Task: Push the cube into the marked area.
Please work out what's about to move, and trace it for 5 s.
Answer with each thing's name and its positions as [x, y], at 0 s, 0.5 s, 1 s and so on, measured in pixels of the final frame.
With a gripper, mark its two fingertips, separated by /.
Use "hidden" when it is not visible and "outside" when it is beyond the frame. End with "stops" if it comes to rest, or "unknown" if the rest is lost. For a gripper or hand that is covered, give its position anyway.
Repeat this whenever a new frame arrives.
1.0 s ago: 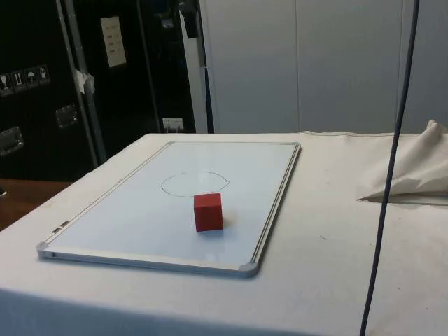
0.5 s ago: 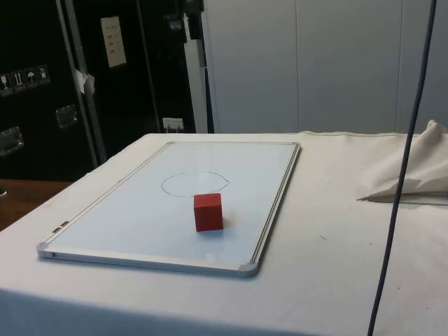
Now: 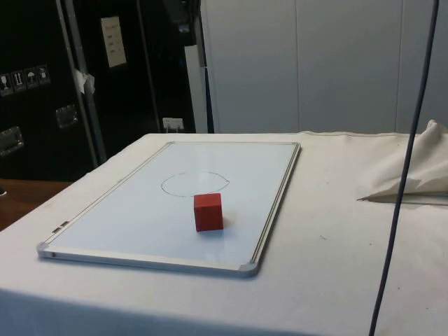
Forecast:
black robot gripper: [190, 45]/[190, 43] [198, 71]/[198, 69] [203, 97]/[203, 95] [211, 126]/[211, 123] [211, 149]/[211, 146] [209, 187]/[209, 183] [201, 225]/[201, 221] [199, 242]/[200, 238] [205, 235]/[205, 230] [209, 227]/[208, 223] [211, 220]/[210, 216]

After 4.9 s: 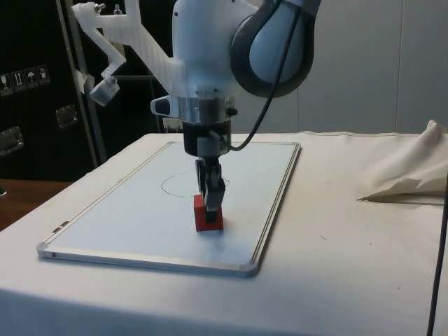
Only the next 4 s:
red cube: [208, 212] [206, 205] [203, 198] [201, 190] [196, 183] [193, 178] stops
black robot gripper: [211, 221]/[210, 217] [209, 214]/[208, 210] [206, 206]/[205, 202] [203, 199]/[202, 195] [197, 191]/[195, 188] [188, 182]/[187, 179] [181, 168]/[181, 165] [180, 149]/[180, 146] [183, 134]/[182, 132]

